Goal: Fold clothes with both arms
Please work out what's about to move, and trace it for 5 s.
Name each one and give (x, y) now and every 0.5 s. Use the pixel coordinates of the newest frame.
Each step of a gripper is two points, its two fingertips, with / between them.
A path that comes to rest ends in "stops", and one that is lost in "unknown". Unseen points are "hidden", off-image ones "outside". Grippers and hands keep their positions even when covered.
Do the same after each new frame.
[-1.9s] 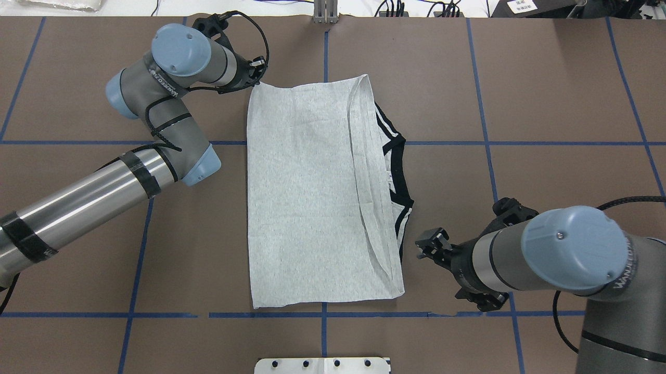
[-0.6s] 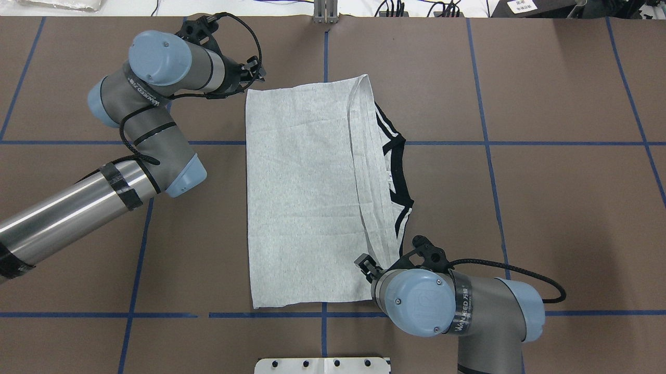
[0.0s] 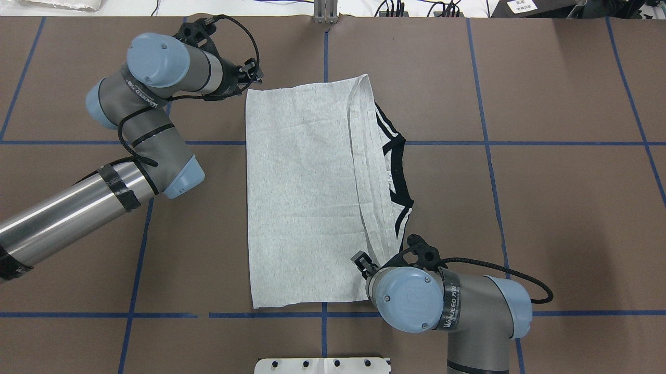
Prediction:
grey t-shirt with black stripes: (323, 193) (323, 193) (323, 193) (323, 195) (325, 200) (326, 206) (327, 208) (327, 208) (327, 210) (330, 221) (337, 247)
robot's left gripper: (241, 91)/(260, 81) (239, 93)/(257, 82) (234, 95)/(253, 85) (235, 94)/(254, 84) (240, 123)/(258, 110) (246, 224)/(265, 209) (247, 297)/(269, 280) (251, 317)/(269, 302) (262, 315)/(266, 311) (271, 320)/(271, 319) (269, 334)/(270, 333)
robot's right gripper: (364, 267)/(391, 299) (361, 260)/(386, 290) (362, 261)/(381, 284) (371, 273)/(373, 276) (375, 282)/(377, 284) (377, 290)/(379, 293) (377, 291)/(379, 293) (377, 291)/(379, 294) (376, 291)/(378, 294) (385, 296)/(387, 299) (406, 323)/(408, 326)

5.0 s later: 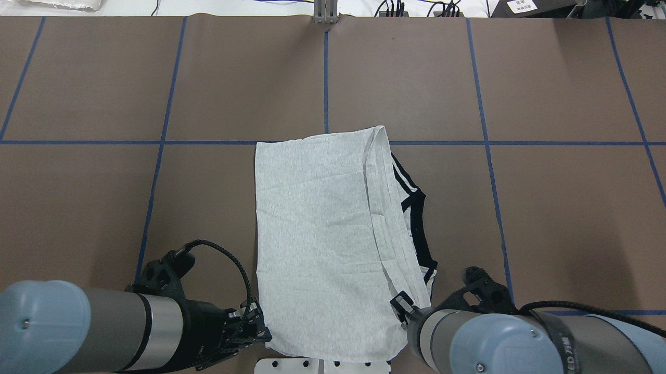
grey t-shirt with black stripes: (337, 247) (336, 226) (335, 203) (335, 195) (335, 190) stops
robot's left gripper: (269, 334)/(270, 333) (267, 281)/(268, 280) (268, 194)/(268, 193) (263, 148)/(264, 147) (237, 109)/(256, 97) (240, 101)/(258, 90) (289, 140)/(289, 140) (317, 180)/(317, 180) (312, 153)/(312, 153) (271, 95)/(271, 95) (248, 80)/(248, 80)
robot's right gripper: (406, 323)/(408, 326) (397, 257)/(400, 260) (382, 187)/(384, 189) (372, 153)/(374, 155) (368, 91)/(388, 108) (404, 69)/(436, 88) (426, 64)/(459, 81) (430, 62)/(463, 79) (436, 69)/(469, 86) (426, 78)/(460, 95) (402, 111)/(437, 128)

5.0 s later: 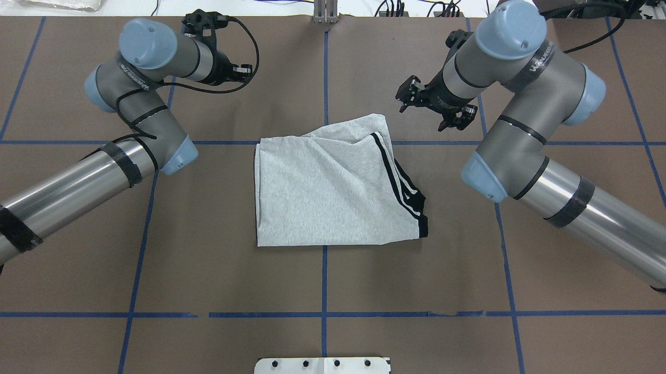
robot's left gripper: (247, 80)/(247, 80) (229, 85)/(229, 85) (224, 87)/(224, 87) (224, 89)/(224, 89) (223, 90)/(223, 90) (206, 98)/(206, 98) (143, 101)/(143, 101) (20, 82)/(23, 83) outside outside outside
robot's right gripper: (401, 111)/(436, 128) (353, 153)/(387, 168) (349, 169)/(359, 173) (352, 138)/(352, 138) (391, 94)/(391, 94) (429, 90)/(429, 90) (512, 89)/(521, 92) (635, 105)/(649, 106) outside outside outside

